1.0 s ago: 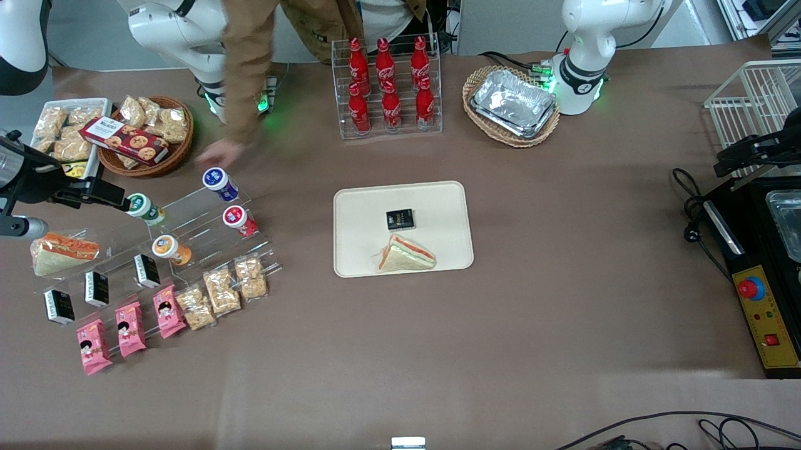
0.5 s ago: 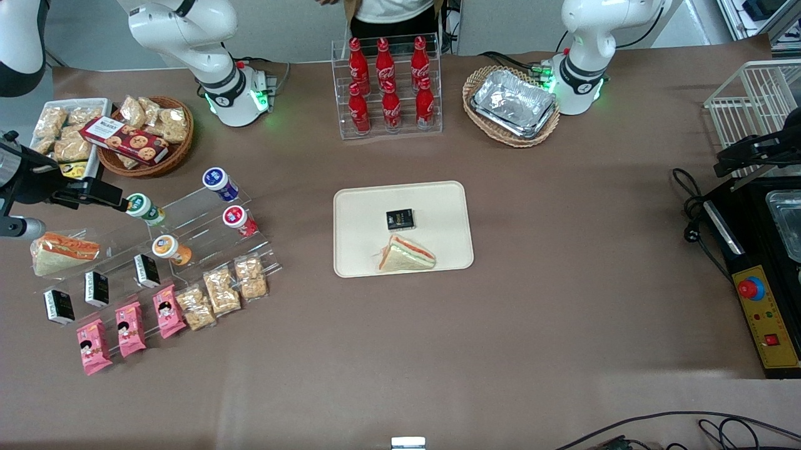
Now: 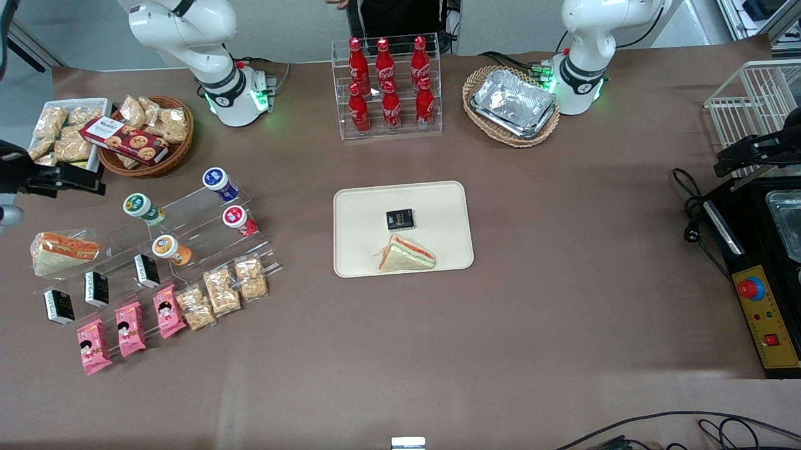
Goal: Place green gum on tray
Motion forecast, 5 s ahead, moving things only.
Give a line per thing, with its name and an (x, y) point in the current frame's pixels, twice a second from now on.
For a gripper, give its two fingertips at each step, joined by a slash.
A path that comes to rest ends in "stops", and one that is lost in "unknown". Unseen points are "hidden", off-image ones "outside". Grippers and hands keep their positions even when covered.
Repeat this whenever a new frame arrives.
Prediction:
green gum bottle: (144, 209) (144, 209) (144, 209) (144, 209) (144, 209) (136, 211) (121, 205) (183, 199) (245, 193) (289, 200) (331, 208)
gripper: (62, 193)/(106, 191) (67, 191)/(105, 185) (104, 199)/(138, 194) (117, 205)/(150, 200) (130, 208)/(154, 204) (127, 211)/(148, 208) (82, 197)/(107, 193) (109, 182)/(135, 180) (225, 178)/(250, 178) (302, 191)/(323, 193) (335, 202)/(355, 203)

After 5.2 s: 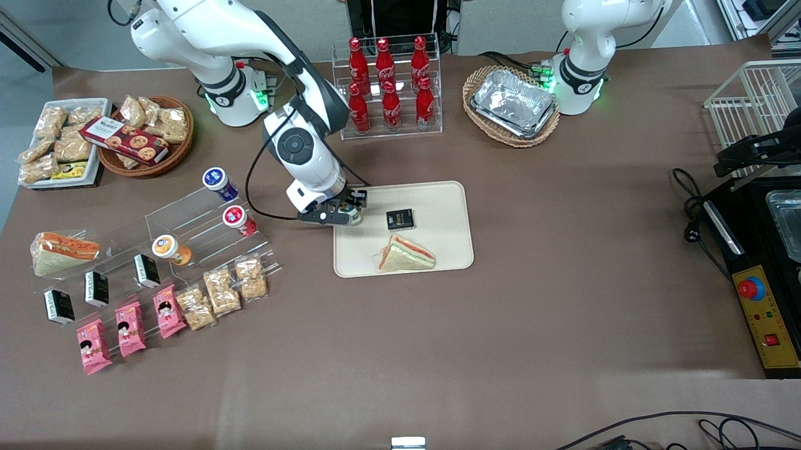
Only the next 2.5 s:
gripper: (341, 206)/(361, 207) (344, 209)/(363, 211) (338, 208)/(368, 211) (308, 219)/(340, 222) (221, 217)/(254, 219) (131, 201)/(172, 202)

